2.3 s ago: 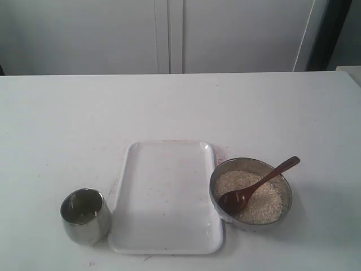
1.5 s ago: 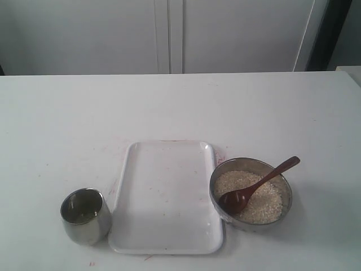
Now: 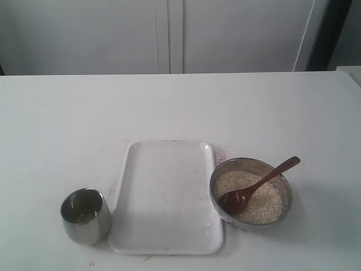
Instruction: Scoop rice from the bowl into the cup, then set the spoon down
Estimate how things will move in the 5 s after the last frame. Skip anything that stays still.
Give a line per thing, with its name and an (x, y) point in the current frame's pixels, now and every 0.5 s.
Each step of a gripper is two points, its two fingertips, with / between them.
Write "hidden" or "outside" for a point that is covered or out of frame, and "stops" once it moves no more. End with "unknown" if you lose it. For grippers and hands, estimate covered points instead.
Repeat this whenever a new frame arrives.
brown wooden spoon: (258, 185) (258, 185) (258, 185) (258, 185) (258, 185) (258, 185) (258, 185) (258, 185) (257, 185) (264, 160) (279, 162)
robot's right gripper: outside (328, 66)/(328, 66) (279, 97)/(279, 97) (287, 136)/(287, 136) (310, 176)/(293, 151) (295, 169)/(279, 145) (294, 177)/(278, 154) (293, 175)/(279, 155) (290, 180)/(280, 166) (309, 172)/(307, 162) (302, 194)/(312, 185)

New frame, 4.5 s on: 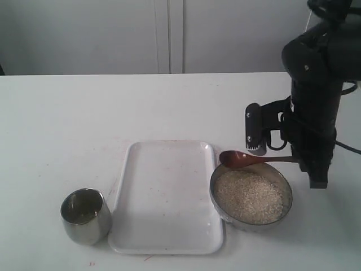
brown wooden spoon: (264, 160) (279, 162) (292, 171) (289, 173) (287, 175) (285, 176) hidden (274, 194) (285, 192) (296, 213) (297, 215)
robot's right gripper: (309, 172)/(307, 162) (302, 194)/(312, 185) (343, 173)/(345, 160) (333, 157)/(330, 145) (328, 164)/(325, 152) (327, 166)/(324, 154) (325, 173)/(322, 162) (311, 199)/(309, 187) (320, 214)/(322, 202) (334, 238)/(338, 226) (333, 250)/(338, 238)

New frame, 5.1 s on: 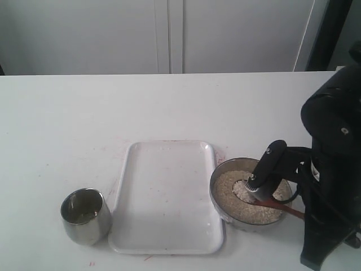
brown wooden spoon: (297, 214) (251, 168) (176, 169) (130, 199) (117, 205) (120, 197) (120, 193) (120, 190) hidden hidden hidden
robot's right gripper: (331, 246)/(336, 234) (283, 192)/(289, 181) (198, 198)/(205, 187) (143, 221)/(152, 209) (144, 224)/(151, 211) (159, 205)/(161, 192) (165, 181)/(164, 169) (167, 169)/(165, 157) (162, 163)/(158, 152) (160, 147)/(155, 136) (154, 145)/(148, 134)

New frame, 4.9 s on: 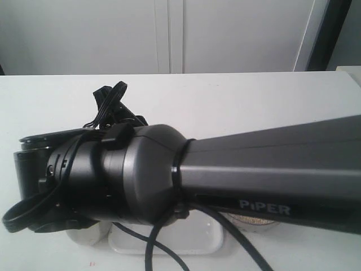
brown wooden spoon: hidden (125, 162) (121, 163) (122, 165) (171, 145) (167, 191) (164, 187) (163, 185) (166, 192) (167, 197) (168, 197)
robot's right gripper: (154, 144)/(148, 134) (155, 137)/(149, 127) (149, 139)/(142, 129) (149, 142)/(144, 132) (185, 162)/(196, 153) (172, 216)/(186, 211) (167, 194)/(179, 192) (158, 209)/(169, 207) (164, 219)/(175, 217) (167, 218)/(180, 215) (171, 209)/(186, 205)

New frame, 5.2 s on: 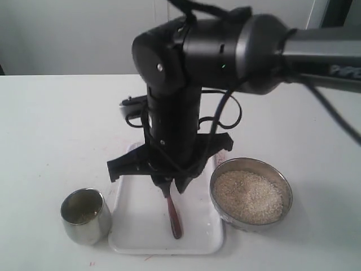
robot's right gripper: (164, 194)/(178, 190) (202, 173)/(202, 173) (305, 254)/(305, 254) (322, 222)/(322, 222) (285, 90)/(285, 90) outside outside outside stops

